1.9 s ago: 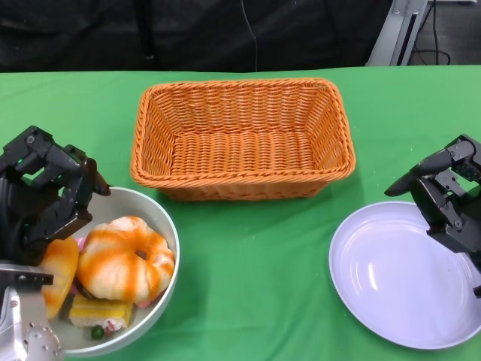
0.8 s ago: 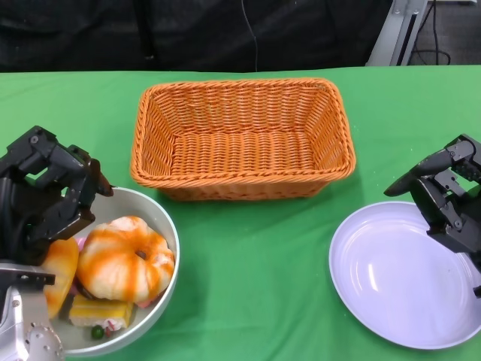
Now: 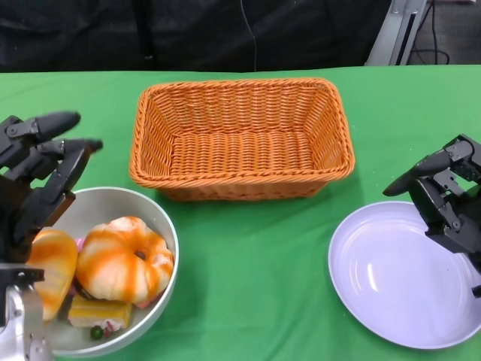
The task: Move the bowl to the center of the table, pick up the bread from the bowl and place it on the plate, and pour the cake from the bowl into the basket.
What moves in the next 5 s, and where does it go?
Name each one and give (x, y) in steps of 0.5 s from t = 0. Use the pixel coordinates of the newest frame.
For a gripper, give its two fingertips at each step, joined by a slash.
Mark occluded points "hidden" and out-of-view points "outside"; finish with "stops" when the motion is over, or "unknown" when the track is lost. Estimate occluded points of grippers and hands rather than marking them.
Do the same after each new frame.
grey bowl: (88, 272) (88, 272) (88, 272) (88, 272) (88, 272) (93, 272) (102, 272) (120, 269) (144, 269) (177, 270) (203, 269)
orange striped bread: (48, 277) (48, 277) (48, 277) (48, 277) (48, 277) (54, 277) (64, 278) (83, 278) (106, 278) (141, 282) (166, 282)
orange striped bread: (125, 259) (125, 259) (125, 259) (125, 259) (125, 259) (131, 260) (140, 260) (159, 256) (181, 254) (212, 254) (234, 253)
yellow cake slice: (101, 313) (101, 313) (101, 313) (101, 313) (101, 313) (106, 313) (114, 314) (134, 311) (155, 311) (189, 312) (212, 311)
pink cake slice: (71, 267) (71, 267) (71, 267) (71, 267) (71, 267) (76, 267) (84, 268) (103, 265) (124, 265) (152, 266) hidden
chocolate striped cake: (100, 277) (100, 277) (100, 277) (100, 277) (100, 277) (105, 277) (113, 278) (132, 275) (153, 275) (186, 276) (208, 275)
left black gripper: (87, 148)/(78, 117) (51, 186)/(17, 117) (3, 202)/(11, 170) (0, 229)/(1, 203) (8, 223)/(4, 189) (19, 223)/(12, 186) (32, 225)/(24, 190) (51, 226)/(32, 195) (76, 229)/(56, 196) (105, 240)/(91, 205) (132, 244)/(121, 207)

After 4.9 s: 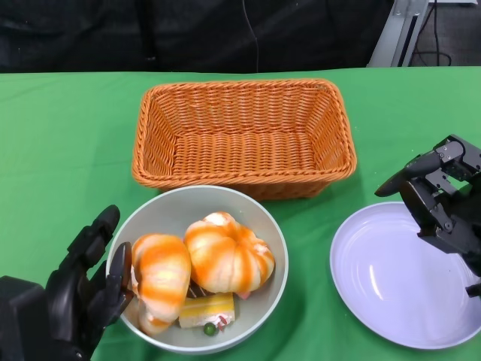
grey bowl: (197, 269) (225, 269) (235, 271) (245, 274) (249, 275) stops
orange striped bread: (160, 283) (188, 281) (197, 283) (207, 284) stops
orange striped bread: (229, 253) (256, 253) (265, 256) (275, 258) (279, 259) stops
yellow cake slice: (207, 311) (232, 311) (241, 314) (250, 316) stops
chocolate striped cake: (203, 275) (228, 275) (238, 278) (247, 280) stops
left black gripper: (126, 244)/(115, 207) (154, 244)/(146, 205) (159, 240)/(151, 197) (165, 235)/(156, 190) (156, 224)/(151, 184) (137, 210)/(139, 181) (119, 195)/(127, 178) (120, 201)/(129, 183) (123, 201)/(131, 184) (126, 200)/(134, 185) (128, 200)/(137, 185)
right black gripper: (403, 183)/(377, 193) (402, 183)/(376, 193) (401, 184)/(376, 195) (401, 185)/(376, 196) (404, 188)/(382, 190) (408, 192)/(393, 179) (413, 196)/(404, 168) (388, 205)/(368, 147) (360, 230)/(331, 160) (333, 256)/(294, 173) (307, 279)/(260, 188)

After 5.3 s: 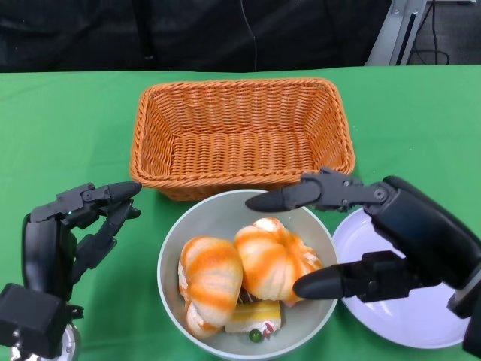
left black gripper: (131, 201)/(140, 186) (136, 202)/(145, 188) (139, 200)/(148, 187) (143, 200)/(151, 187) (144, 197)/(151, 185) (139, 192)/(146, 180) (135, 187)/(141, 175) (132, 184)/(138, 171) (123, 177)/(129, 164) (110, 167)/(114, 154) (113, 171)/(116, 158)
right black gripper: (295, 288)/(247, 203) (278, 301)/(227, 223) (268, 305)/(214, 231) (262, 310)/(206, 244) (257, 314)/(200, 257) (251, 319)/(194, 269) (245, 324)/(188, 280) (235, 321)/(180, 282) (236, 315)/(183, 282) (245, 317)/(193, 288) (245, 319)/(193, 290)

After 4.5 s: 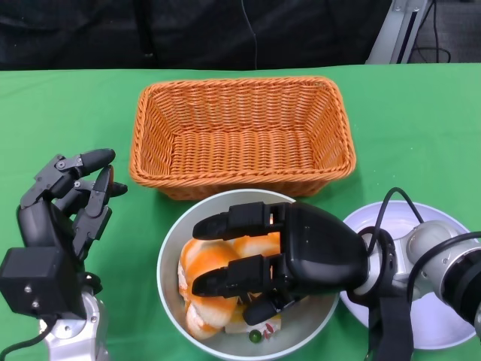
orange striped bread: (210, 285) (210, 285) (210, 285) (210, 282) (210, 279) (213, 279) (213, 281) (214, 281) (215, 282) (217, 284) (219, 272)
left black gripper: (110, 167)/(113, 153) (113, 171)/(116, 158) (116, 174)/(119, 162) (109, 170)/(112, 158) (103, 166)/(106, 154) (98, 162)/(99, 149) (97, 163)/(97, 151) (98, 162)/(98, 151) (99, 161)/(99, 149) (103, 162)/(103, 151) (103, 164)/(104, 153)
right black gripper: (245, 317)/(193, 288) (245, 319)/(193, 290) (244, 320)/(193, 292) (240, 310)/(189, 281) (237, 300)/(185, 271) (241, 298)/(188, 269) (242, 302)/(188, 275) (240, 299)/(189, 272) (242, 300)/(195, 276) (245, 305)/(201, 283) (244, 293)/(202, 266)

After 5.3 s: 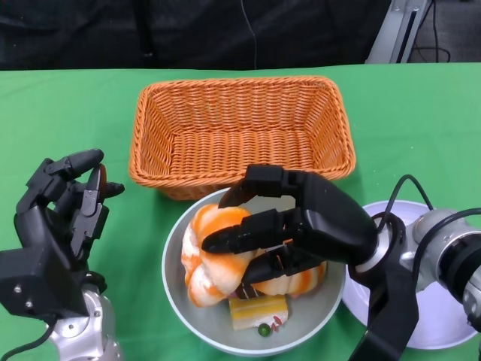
orange striped bread: (219, 253) (229, 197) (283, 162) (327, 159) (363, 165) (386, 184) (395, 219) (393, 236) (390, 241) (397, 247) (395, 245)
lavender plate: (413, 275) (413, 275) (413, 275) (413, 275) (413, 275) (413, 275) (413, 275) (413, 275) (413, 275) (412, 268) (409, 260)
left black gripper: (101, 165)/(102, 153) (96, 168)/(97, 156) (89, 168)/(90, 157) (80, 172)/(81, 160) (72, 173)/(72, 162) (69, 174)/(70, 162) (68, 173)/(68, 161) (68, 173)/(68, 161) (66, 173)/(66, 161) (64, 176)/(64, 165) (66, 177)/(66, 166)
right black gripper: (242, 278)/(203, 245) (255, 226)/(223, 186) (301, 193)/(284, 144) (348, 190)/(339, 142) (384, 196)/(382, 147) (408, 211)/(407, 165) (417, 241)/(412, 199) (407, 253)/(397, 214) (398, 259)/(384, 223) (407, 268)/(388, 234) (409, 269)/(387, 237)

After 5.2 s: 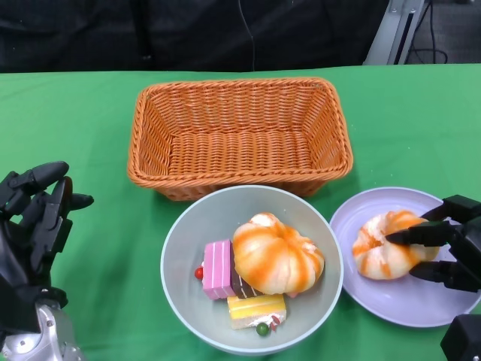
orange striped bread: (395, 244) (384, 230) (386, 231) (386, 231) (386, 231) (386, 231) (386, 231) hidden (386, 231) stops
lavender plate: (407, 256) (397, 240) stops
left black gripper: (67, 178)/(67, 166) (72, 178)/(71, 166) (73, 178)/(74, 166) (79, 178)/(79, 167) (84, 179)/(85, 167) (91, 179)/(92, 168) (98, 180)/(99, 169) (98, 183)/(101, 172) (101, 186)/(104, 176) stops
right black gripper: (410, 270)/(386, 238) (409, 274)/(389, 227) (407, 259)/(397, 207) (378, 264)/(358, 203) (350, 269)/(320, 199) (318, 275)/(281, 201) (284, 284)/(240, 212) (288, 290)/(244, 224) (291, 303)/(239, 226) (286, 304)/(233, 228) (284, 296)/(230, 223)

